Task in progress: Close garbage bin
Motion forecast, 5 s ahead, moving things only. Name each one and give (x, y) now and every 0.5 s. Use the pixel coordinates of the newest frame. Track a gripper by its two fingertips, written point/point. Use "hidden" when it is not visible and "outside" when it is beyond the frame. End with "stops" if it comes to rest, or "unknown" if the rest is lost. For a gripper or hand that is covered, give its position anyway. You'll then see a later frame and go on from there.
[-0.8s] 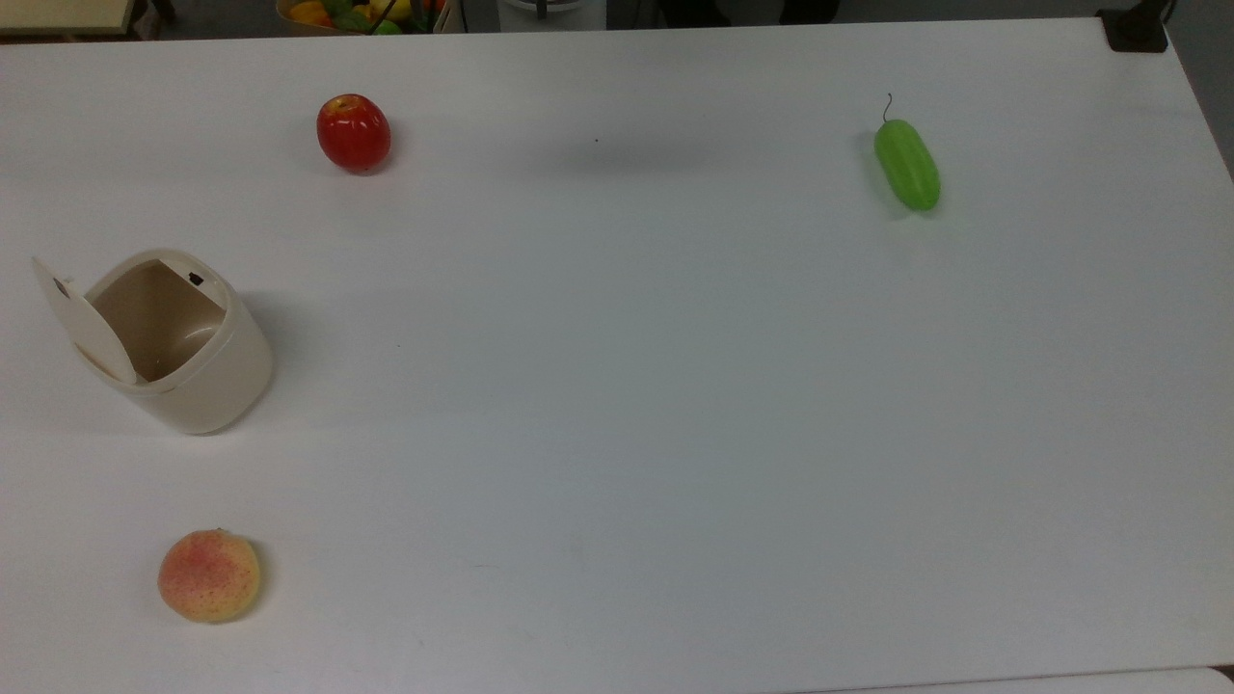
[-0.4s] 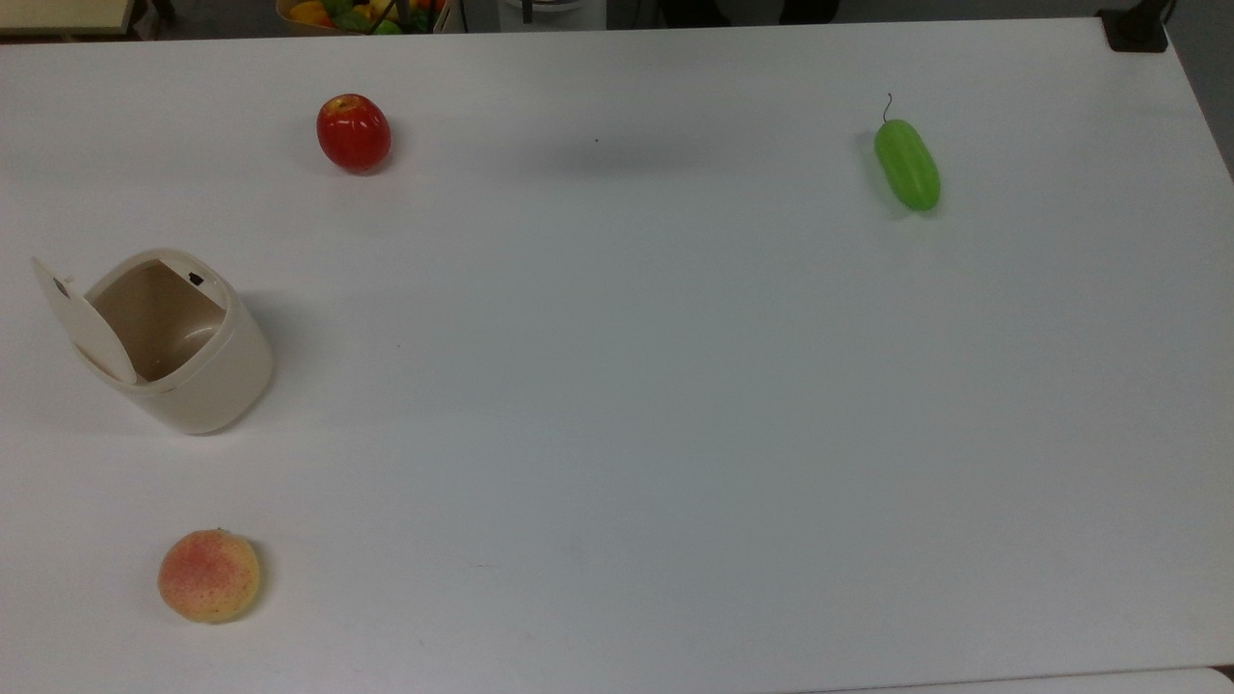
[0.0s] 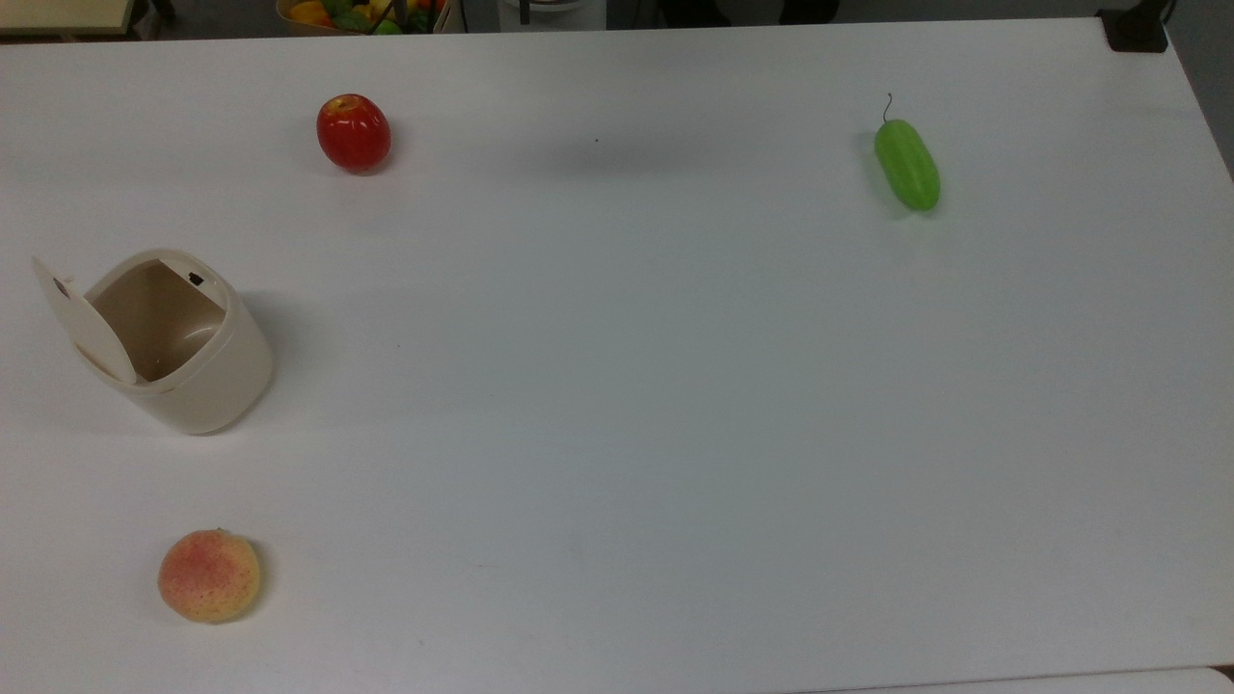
beige garbage bin lid: (85, 322) (85, 322) (85, 322) (85, 322) (85, 322) (85, 322) (85, 322) (87, 323) (97, 324) (124, 321) (144, 318)
gripper: (408, 13)/(520, 13) (409, 14)/(519, 14) (449, 26)/(483, 26) (465, 29)/(465, 29) (372, 73)/(373, 73) (177, 150)/(178, 151) (49, 229)/(50, 229) (13, 280)/(13, 280) (40, 296)/(41, 297) (126, 287)/(126, 288) (157, 277)/(157, 277)

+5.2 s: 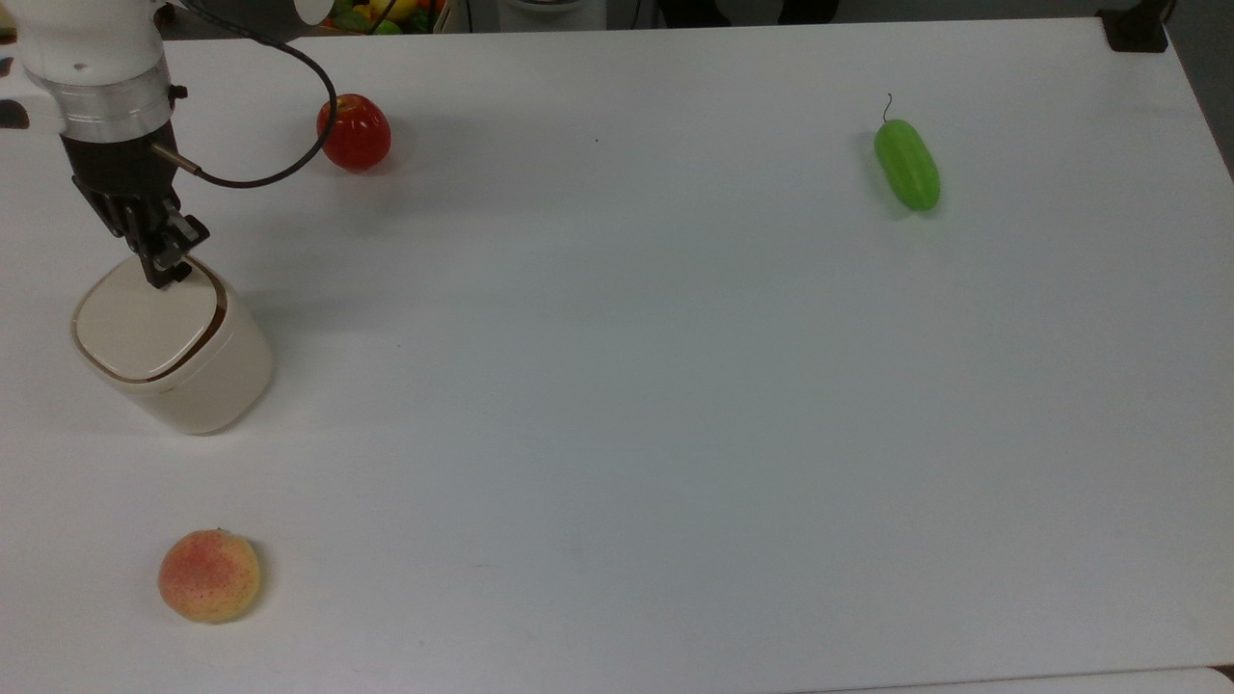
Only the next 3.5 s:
gripper: (163, 278)/(163, 278) (171, 283)/(172, 283) (172, 283)/(172, 283) (171, 283)/(172, 283) (164, 258)/(165, 258) (369, 185)/(370, 185) (486, 79)/(486, 79) (452, 15)/(480, 15)

